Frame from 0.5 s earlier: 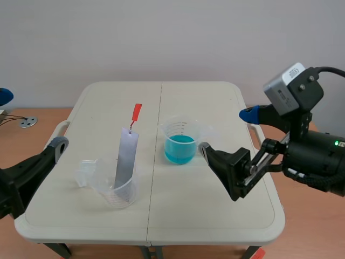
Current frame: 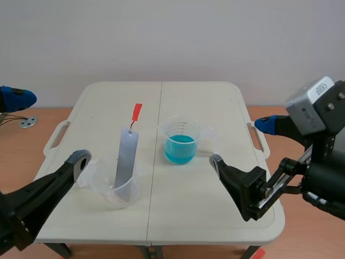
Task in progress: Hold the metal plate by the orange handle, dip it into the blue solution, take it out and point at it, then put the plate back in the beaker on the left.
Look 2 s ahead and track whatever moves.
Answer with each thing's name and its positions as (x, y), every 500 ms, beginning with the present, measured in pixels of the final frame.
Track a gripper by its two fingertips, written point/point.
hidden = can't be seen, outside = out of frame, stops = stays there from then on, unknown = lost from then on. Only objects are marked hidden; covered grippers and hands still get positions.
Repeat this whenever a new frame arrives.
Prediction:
robot's left gripper: (32, 103)/(82, 150) (29, 112)/(81, 155) (32, 131)/(80, 172) (32, 131)/(80, 172) (32, 134)/(80, 176)

